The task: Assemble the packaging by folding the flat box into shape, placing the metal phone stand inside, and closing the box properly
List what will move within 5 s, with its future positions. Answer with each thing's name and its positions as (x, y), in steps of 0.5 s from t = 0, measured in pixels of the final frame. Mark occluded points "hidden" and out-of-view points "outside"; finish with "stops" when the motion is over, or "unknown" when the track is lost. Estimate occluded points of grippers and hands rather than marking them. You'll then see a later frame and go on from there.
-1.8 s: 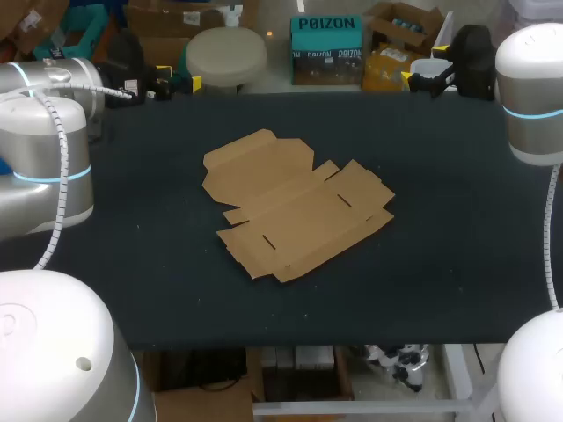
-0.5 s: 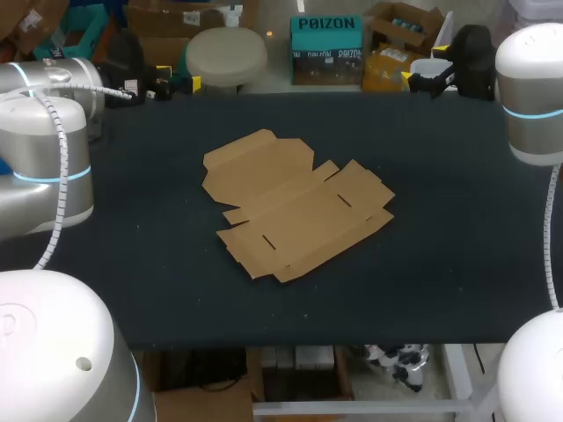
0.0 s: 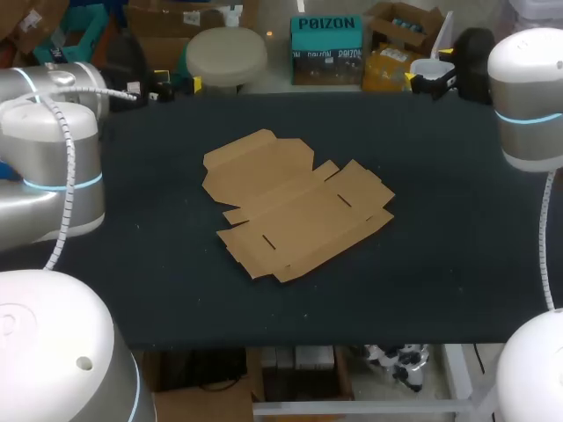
robot's left gripper: (177, 79) (179, 96) (171, 112) (168, 112) (179, 136) (177, 166) (182, 170) (193, 182) (192, 188) (191, 193) (193, 196)
robot's right gripper: (429, 67) (437, 74) (450, 88) (448, 89) (447, 101) (453, 128) (440, 134) (424, 143) (408, 162) (397, 167) (386, 173)

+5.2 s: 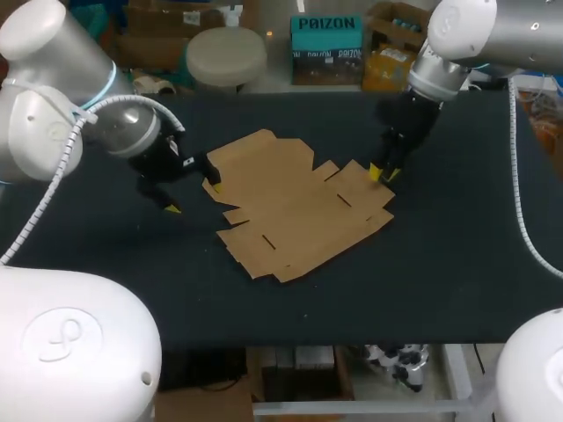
robot's right gripper: (383, 175) (377, 179) (376, 178) (380, 183) (383, 192) (384, 186) (374, 189) (375, 192) (379, 198) (378, 211) (382, 214)

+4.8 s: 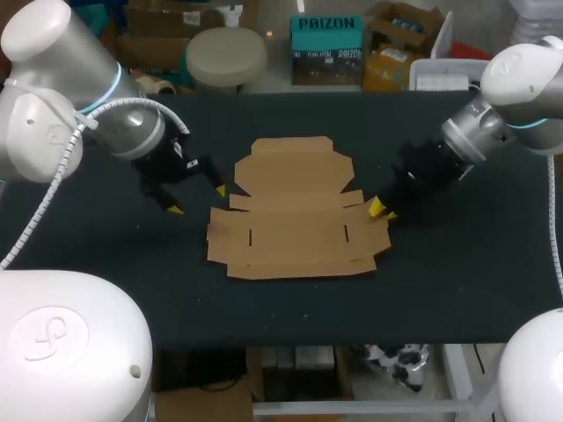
flat brown cardboard box: (297, 212) (297, 212) (296, 213) (298, 219) (299, 225) stops
robot's left gripper: (197, 197) (198, 198) (199, 199) (200, 200) (202, 201) (201, 201) (191, 186) (185, 178) (188, 181) (193, 185) (202, 203)
robot's right gripper: (381, 215) (380, 216) (381, 219) (384, 227) (387, 230) (388, 230) (412, 194) (417, 169) (416, 170) (412, 176) (405, 193)

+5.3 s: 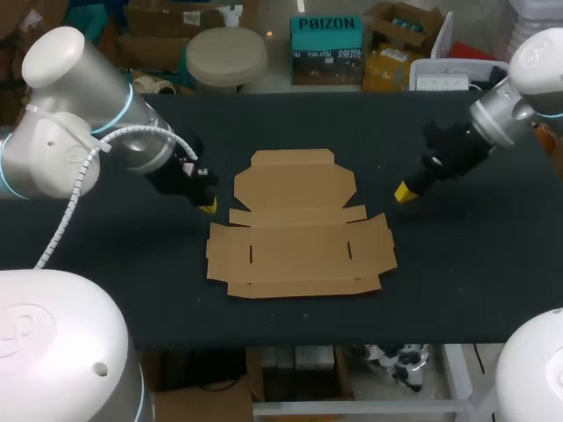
robot's left gripper: (209, 205) (214, 208) (214, 210) (219, 213) (222, 214) (219, 215) (217, 216) (219, 217) (225, 218) stops
robot's right gripper: (404, 197) (399, 201) (398, 203) (388, 205) (382, 208) (376, 209) (373, 211) (369, 211) (369, 212) (368, 210) (365, 210)

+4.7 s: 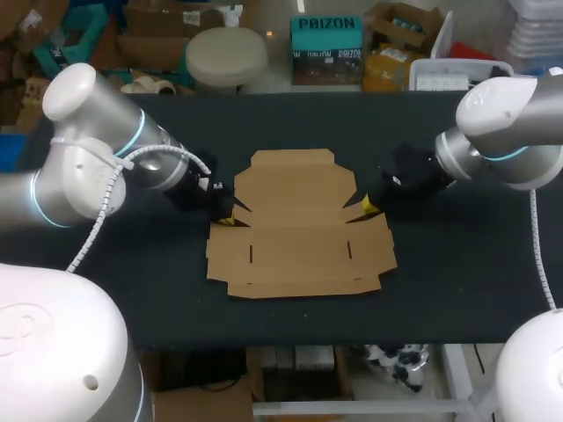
robot's left gripper: (228, 218) (231, 217) (234, 214) (238, 215) (243, 214) (249, 212) (255, 213) (260, 214) (260, 214) (251, 202) (237, 201)
robot's right gripper: (368, 209) (364, 209) (359, 206) (353, 207) (348, 208) (344, 210) (341, 214) (338, 217) (336, 217) (351, 208) (368, 200)

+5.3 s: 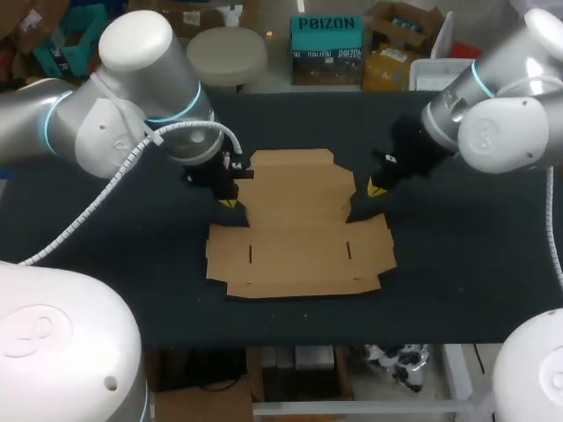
robot's left gripper: (229, 199) (218, 203) (210, 227) (201, 264) (197, 283) (198, 288) (202, 295) (207, 297) (215, 295) stops
robot's right gripper: (376, 191) (390, 191) (413, 210) (428, 251) (433, 276) (425, 280) (415, 288) (403, 288) (395, 288) (389, 288) (385, 286)

